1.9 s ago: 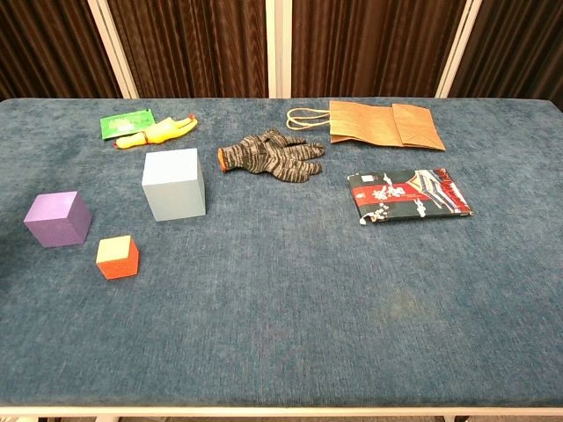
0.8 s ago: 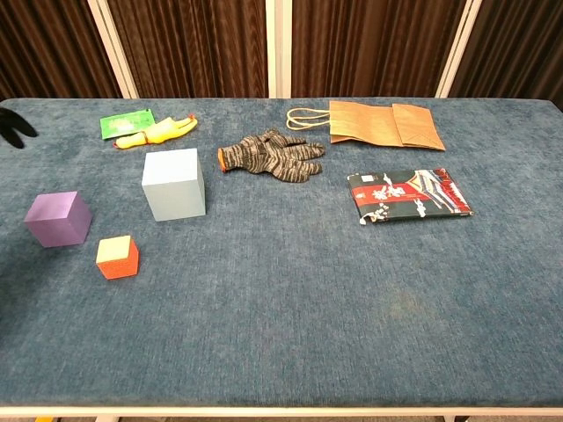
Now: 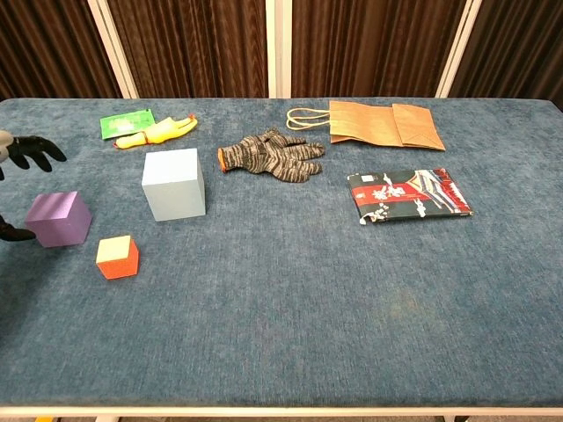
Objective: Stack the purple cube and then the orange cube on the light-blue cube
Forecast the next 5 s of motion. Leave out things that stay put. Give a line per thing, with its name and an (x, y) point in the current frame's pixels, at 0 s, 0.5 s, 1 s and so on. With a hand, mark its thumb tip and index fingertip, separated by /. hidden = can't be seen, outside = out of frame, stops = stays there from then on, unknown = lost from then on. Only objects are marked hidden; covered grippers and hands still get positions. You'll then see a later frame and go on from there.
purple cube: (58, 219) (58, 219) (49, 176) (79, 137) (133, 133) (158, 143) (165, 147) (162, 151) stops
five-fingered robot hand: (35, 236)/(65, 160) (48, 243)/(76, 171) (42, 192)/(67, 127) (74, 148)/(98, 88) (130, 143)/(154, 88) (156, 153)/(179, 100) (163, 156)/(185, 105) (160, 159)/(181, 108) (137, 149)/(160, 77) (4, 117)/(18, 42) (12, 244)/(47, 162)

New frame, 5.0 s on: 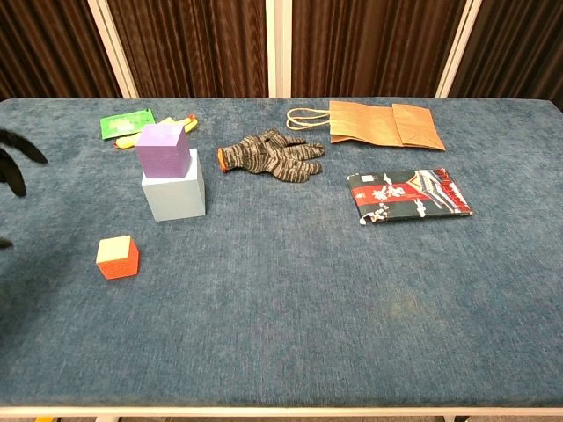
orange cube: (118, 257) (118, 257) (118, 257) (118, 257) (118, 257) (113, 256) (8, 167) (36, 90) (119, 91) (151, 104) (157, 114)
five-fingered robot hand: (12, 244)/(47, 162) (66, 288)/(103, 215) (97, 281)/(129, 213) (109, 278)/(137, 213) (120, 280)/(147, 218) (118, 270)/(140, 222) (7, 182)/(25, 123) (46, 103)/(64, 47) (129, 104)/(150, 57) (157, 118)/(187, 76) (163, 127)/(192, 87)

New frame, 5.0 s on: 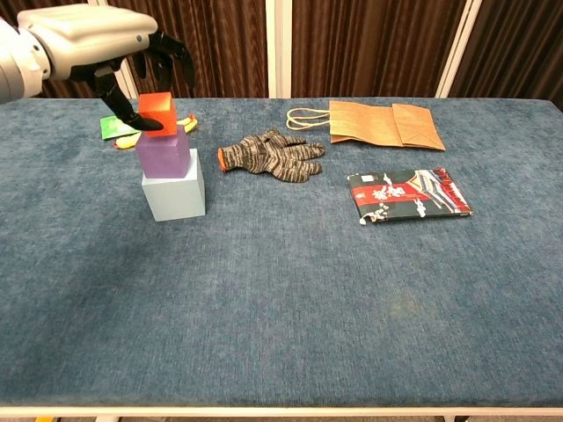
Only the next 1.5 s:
five-fingered robot hand: (163, 127)/(192, 87) (159, 134)/(189, 95) (157, 140)/(194, 93) (88, 99)/(135, 18)

